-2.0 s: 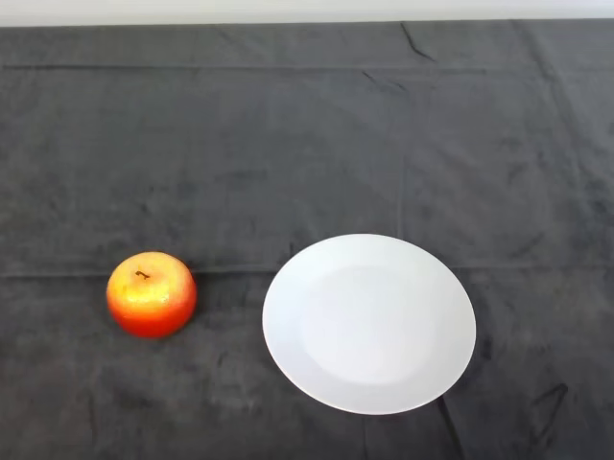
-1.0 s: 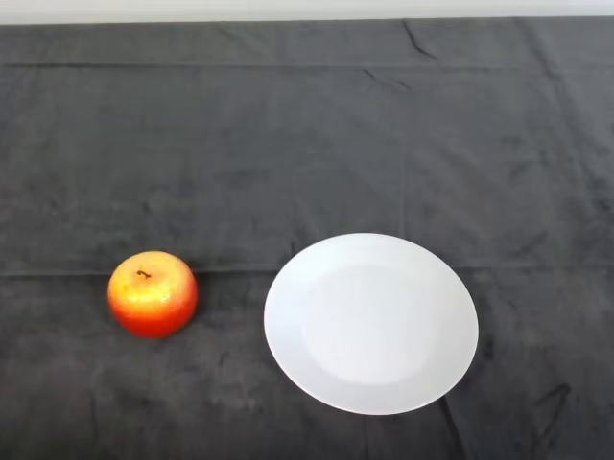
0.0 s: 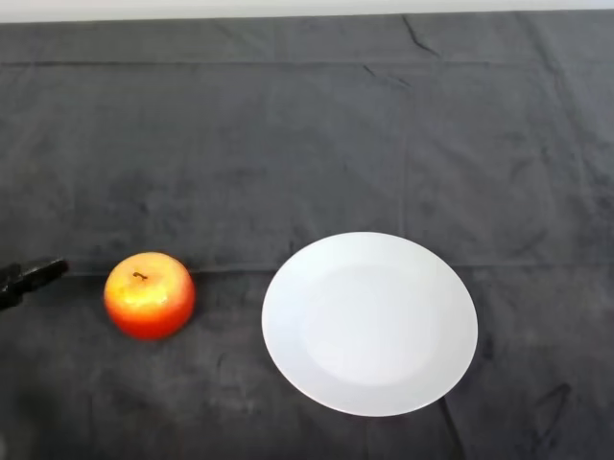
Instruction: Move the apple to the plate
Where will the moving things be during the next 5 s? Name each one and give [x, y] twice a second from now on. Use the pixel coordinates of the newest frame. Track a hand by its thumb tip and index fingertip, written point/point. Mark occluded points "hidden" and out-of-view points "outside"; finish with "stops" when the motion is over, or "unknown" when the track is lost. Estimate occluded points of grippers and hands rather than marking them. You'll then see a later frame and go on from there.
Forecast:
red and yellow apple: [153, 294] [153, 294] [153, 294] [153, 294] [152, 278] [160, 249] [221, 242] [274, 259] [318, 289] [341, 317] [345, 313]
black robot hand: [65, 265]/[0, 153] [161, 286]/[23, 130] [190, 315]/[84, 147] [196, 348]/[115, 185] [181, 312]/[157, 215] [189, 291]/[173, 195] [253, 289]/[237, 184] [299, 308]/[296, 200] [338, 341]/[344, 233] [356, 370]/[374, 264] [358, 379]/[347, 206]

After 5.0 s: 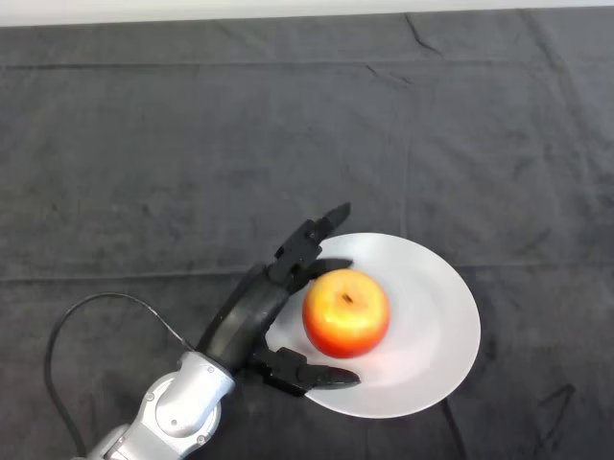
black robot hand: [358, 379]/[347, 206] [287, 367]/[268, 171] [158, 310]/[58, 108] [63, 286]/[0, 144] outside outside outside outside outside outside outside

